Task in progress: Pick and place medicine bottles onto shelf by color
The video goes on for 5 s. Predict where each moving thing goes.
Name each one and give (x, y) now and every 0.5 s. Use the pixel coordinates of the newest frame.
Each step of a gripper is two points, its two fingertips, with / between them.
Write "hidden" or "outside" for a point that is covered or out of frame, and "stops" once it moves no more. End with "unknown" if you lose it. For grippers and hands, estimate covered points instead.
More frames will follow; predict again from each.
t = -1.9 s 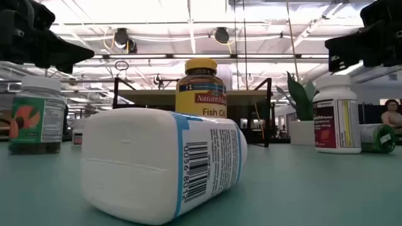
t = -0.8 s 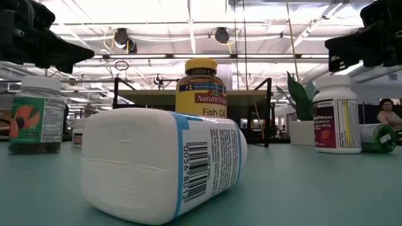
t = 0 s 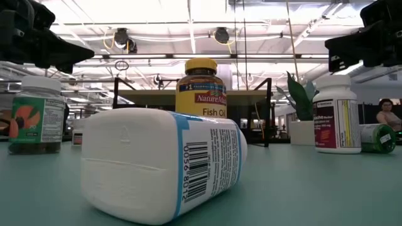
small white bottle with red label: (79, 132) (79, 132) (79, 132) (79, 132) (79, 132) (79, 132) (79, 132) (79, 132) (79, 132) (78, 132) (86, 111)
robot's left gripper: (94, 55)/(93, 54) (94, 55)/(93, 55) (94, 55)/(93, 55) (94, 55)/(93, 54) (95, 48)/(94, 48) (98, 69)/(98, 69) (99, 80)/(103, 75) (83, 112)/(93, 112) (81, 119)/(91, 120) (78, 125)/(87, 127) (83, 110)/(90, 111)
robot's right gripper: (328, 56)/(328, 56) (328, 56)/(328, 56) (328, 56)/(328, 56) (328, 23)/(328, 23) (313, 30)/(313, 30) (310, 25)/(309, 26) (298, 14)/(294, 26) (284, 43)/(285, 51) (284, 45)/(284, 53) (284, 44)/(284, 54) (284, 46)/(284, 57)

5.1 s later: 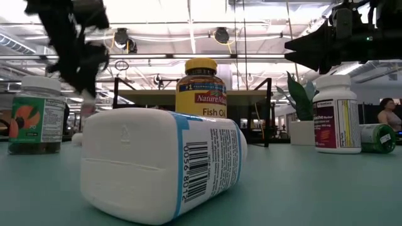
small white bottle with red label: (88, 105) (124, 72) (144, 74) (149, 83) (150, 87) stops
robot's left gripper: (89, 96)/(97, 96) (126, 41)/(133, 40) (146, 77)/(153, 77) (145, 85)/(151, 85) (148, 86)/(155, 86) (138, 66)/(149, 64) (117, 38)/(121, 25) (73, 67)/(66, 55) (64, 82)/(49, 76) (53, 86)/(41, 81) (58, 88)/(47, 82)
robot's right gripper: (284, 46)/(284, 57) (284, 46)/(284, 57) (284, 52)/(284, 62) (284, 51)/(284, 62) (284, 51)/(284, 61) (284, 51)/(284, 62) (285, 57)/(284, 66) (291, 32)/(284, 48) (291, 37)/(284, 52) stops

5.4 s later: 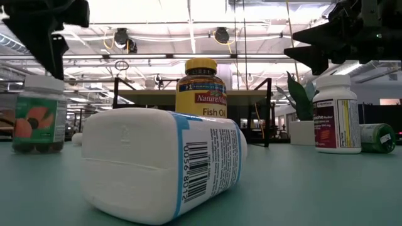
gummy bottle with green and orange label: (41, 115) (39, 115) (39, 116) (68, 89) (124, 47) (142, 62) (145, 72) (150, 76) stops
robot's left gripper: (63, 81)/(53, 73) (52, 85)/(43, 78) (49, 99)/(39, 95) (70, 77)/(66, 71) (124, 34)/(123, 26) (140, 50)/(142, 49) (144, 68)/(147, 65) (149, 69)/(153, 67) (145, 70)/(151, 69) (144, 60)/(150, 59) (129, 34)/(136, 29)

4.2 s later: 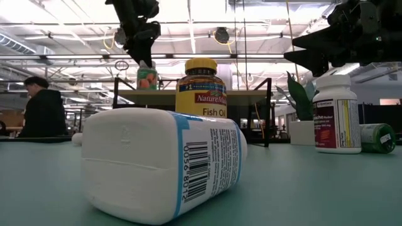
robot's left gripper: (144, 68)/(150, 67) (141, 50)/(148, 48) (112, 33)/(118, 26) (78, 74)/(85, 74) (75, 105)/(77, 110) (67, 105)/(76, 111) (53, 115)/(76, 120) (52, 133)/(78, 133) (73, 131)/(95, 127) (72, 132)/(94, 128) (75, 142)/(97, 138)

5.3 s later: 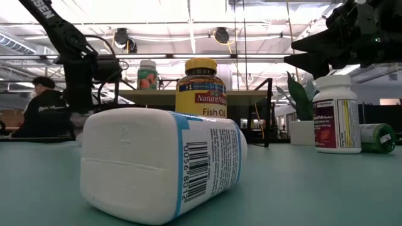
small plain white bottle: (84, 139) (70, 137) (66, 127) (76, 101) (97, 60) (115, 2) (156, 2) (196, 1) (228, 3) (225, 16) (222, 29)
robot's left gripper: (72, 142)/(93, 139) (61, 143)/(74, 143) (60, 130)/(73, 130) (72, 105)/(83, 103) (106, 63)/(113, 58) outside outside outside outside outside (220, 21)/(227, 7)
robot's right gripper: (290, 46)/(284, 60) (290, 46)/(284, 60) (290, 45)/(284, 59) (288, 32)/(282, 47) (265, 42)/(260, 57) (253, 6)/(246, 28) (230, 12)/(225, 32) (225, 2)/(220, 23) outside/(223, 6) outside/(224, 6) (222, 34)/(221, 42)

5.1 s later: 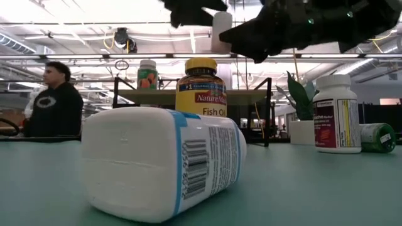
small plain white bottle: (222, 33) (218, 33) (218, 33) (215, 30) (172, 35) (150, 60) (137, 80) stops
robot's left gripper: (220, 24)/(227, 11) (225, 28)/(227, 14) (223, 29)/(223, 21) (219, 27)/(221, 21) (175, 31)/(179, 29) (135, 66)/(142, 65) (137, 77)/(144, 75) (137, 80)/(147, 78) (123, 51)/(131, 44) (83, 28)/(75, 8) (180, 59)/(184, 52)
robot's right gripper: (218, 38)/(217, 45) (215, 39)/(214, 46) (215, 38)/(214, 45) (214, 36)/(214, 45) (219, 44)/(224, 54) (219, 44)/(224, 55) (219, 46)/(224, 56) (220, 48)/(224, 58) (224, 62)/(228, 68) (224, 54)/(228, 62) (244, 45)/(247, 50)

